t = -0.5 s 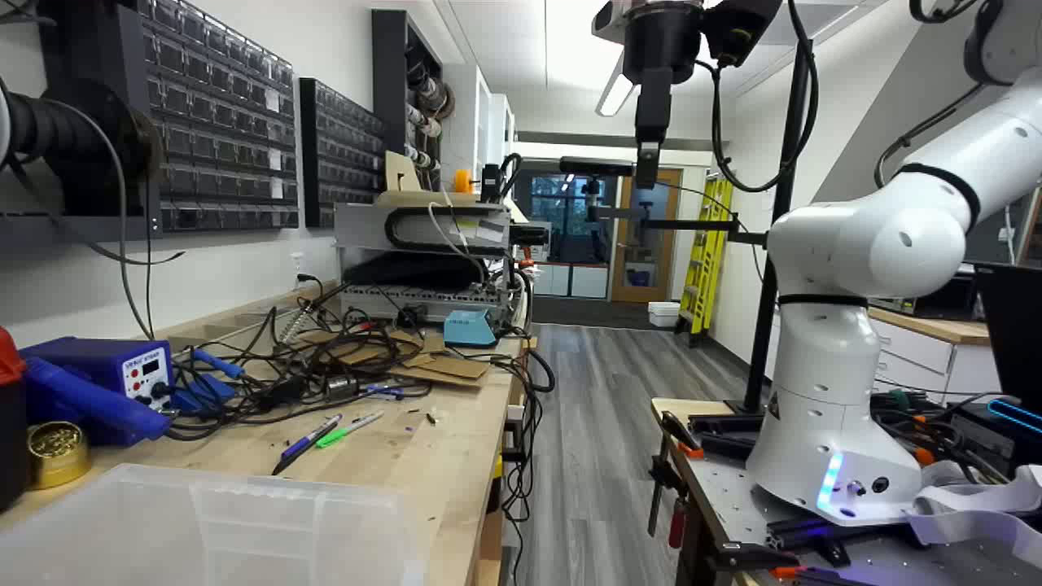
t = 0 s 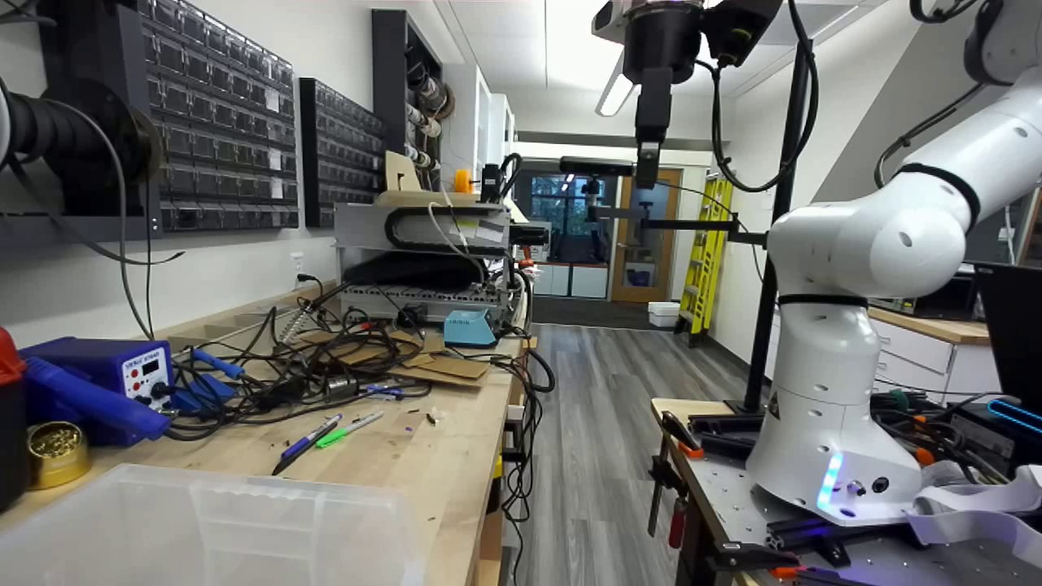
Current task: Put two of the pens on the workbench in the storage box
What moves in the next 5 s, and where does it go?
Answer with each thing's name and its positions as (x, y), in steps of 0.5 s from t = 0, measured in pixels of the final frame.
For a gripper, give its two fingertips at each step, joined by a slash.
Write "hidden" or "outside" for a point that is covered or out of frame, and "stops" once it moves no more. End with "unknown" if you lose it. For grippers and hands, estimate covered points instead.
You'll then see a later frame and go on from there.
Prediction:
gripper: (642, 187)/(643, 182) (629, 201)/(629, 200) (579, 239)/(571, 243) (522, 292)/(506, 305) (515, 300)/(498, 314) (509, 305)/(490, 321) (469, 335)/(444, 359) (417, 362)/(382, 393) (372, 411)/(326, 446) (344, 437)/(292, 473) (339, 442)/(289, 478)

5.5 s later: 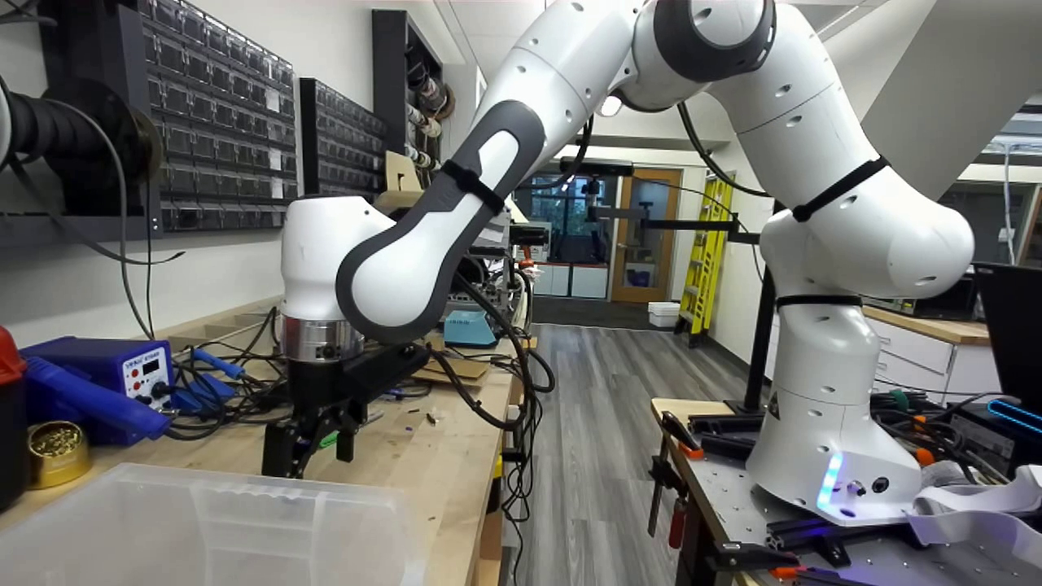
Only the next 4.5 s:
blue and black pen with white end: hidden hidden hidden hidden (280, 436) (256, 354) (239, 379) (228, 457) hidden hidden
gripper: (343, 459)/(295, 497) (343, 471)/(299, 508) (324, 482)/(301, 498) (318, 485)/(308, 492) (296, 437)/(285, 442) (276, 355)/(264, 357) (265, 376)/(250, 379) (254, 463)/(238, 471) (264, 532)/(235, 557) (238, 460)/(162, 498)

